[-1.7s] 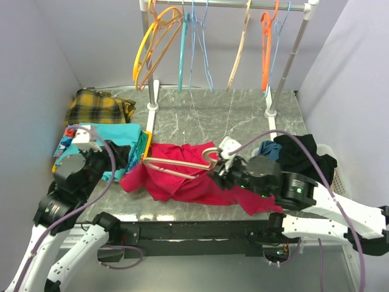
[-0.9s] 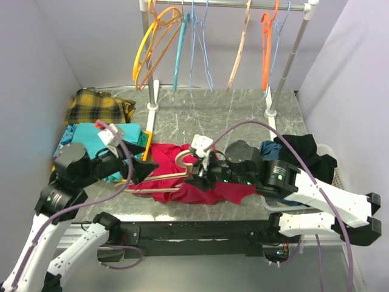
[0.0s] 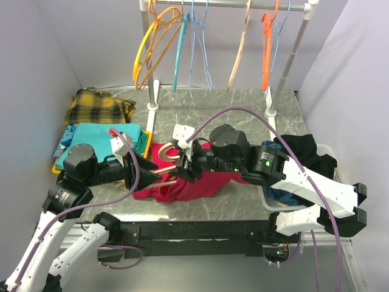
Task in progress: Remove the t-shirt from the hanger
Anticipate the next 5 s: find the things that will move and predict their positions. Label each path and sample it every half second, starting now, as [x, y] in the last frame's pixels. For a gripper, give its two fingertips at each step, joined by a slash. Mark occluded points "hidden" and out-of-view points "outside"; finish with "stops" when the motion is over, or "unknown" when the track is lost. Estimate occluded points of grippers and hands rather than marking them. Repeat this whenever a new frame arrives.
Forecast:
red t-shirt: [185, 174] [185, 176] [187, 175] [185, 175] [184, 174] [186, 174] [189, 173] [226, 161] [272, 152] [313, 146] [296, 156]
beige hanger: [163, 173] [162, 175] [155, 171] [140, 160] [126, 148] [120, 143] [120, 142] [124, 140] [127, 138] [128, 136] [130, 136]
robot's left gripper: [158, 166]/[162, 175] [156, 173]/[156, 174] [142, 177]/[142, 178] [135, 171]/[135, 171] [118, 157]/[119, 157] [111, 151]/[112, 151] [112, 151]/[112, 151] [116, 149]/[116, 149] [118, 146]/[119, 146] stops
robot's right gripper: [168, 173]/[171, 160] [167, 167]/[174, 151] [199, 153]/[218, 140] [217, 149]/[237, 144] [180, 181]/[198, 171] [167, 189]/[184, 178] [177, 179]/[177, 178] [233, 145]/[235, 145] [289, 125]/[292, 126] [348, 113]/[352, 115] [289, 148]/[292, 149]

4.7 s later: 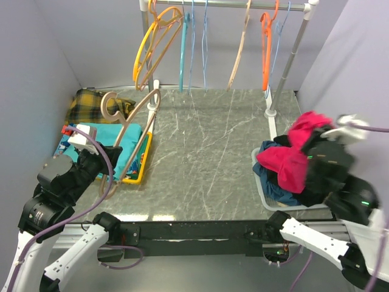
red t-shirt: [298, 153] [296, 158] [301, 162] [303, 165] [302, 165] [302, 165] [302, 165] [302, 165] [304, 166] stops
beige hanger: [129, 136] [130, 135] [130, 134] [126, 126] [127, 101] [143, 72] [159, 54] [169, 45] [168, 43] [168, 43] [171, 44]
robot's left gripper: [121, 146]/[121, 146] [121, 144]/[122, 145] [121, 143]/[121, 143] [122, 141]/[123, 141] [108, 118]/[108, 118] [138, 85]/[139, 85] [156, 57]/[157, 57] [170, 50]/[171, 50] [168, 43]/[168, 43] [169, 47]/[170, 47] [161, 49]/[177, 51]
robot's right gripper: [313, 128]/[316, 129] [292, 149]/[294, 150] [310, 164]/[311, 167] [308, 153]/[314, 170] [317, 139]/[331, 162] [308, 134]/[326, 154] [301, 133]/[320, 149] [293, 133]/[314, 147] [270, 135]/[292, 142] [254, 136]/[275, 141] [251, 137]/[273, 142]

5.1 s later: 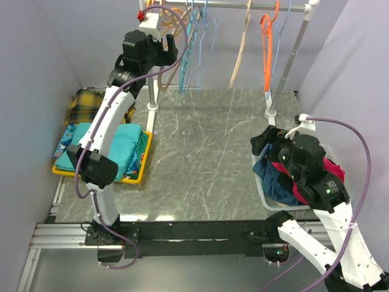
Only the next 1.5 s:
beige hanger: [172, 44] [163, 43] stops
robot's left gripper: [157, 48]/[178, 50] [135, 53]/[160, 56] [126, 142]/[148, 141] [119, 150]/[141, 147]
robot's right gripper: [251, 137]/[273, 143] [248, 140]/[269, 145] [230, 159]/[251, 159] [229, 160]/[251, 161]

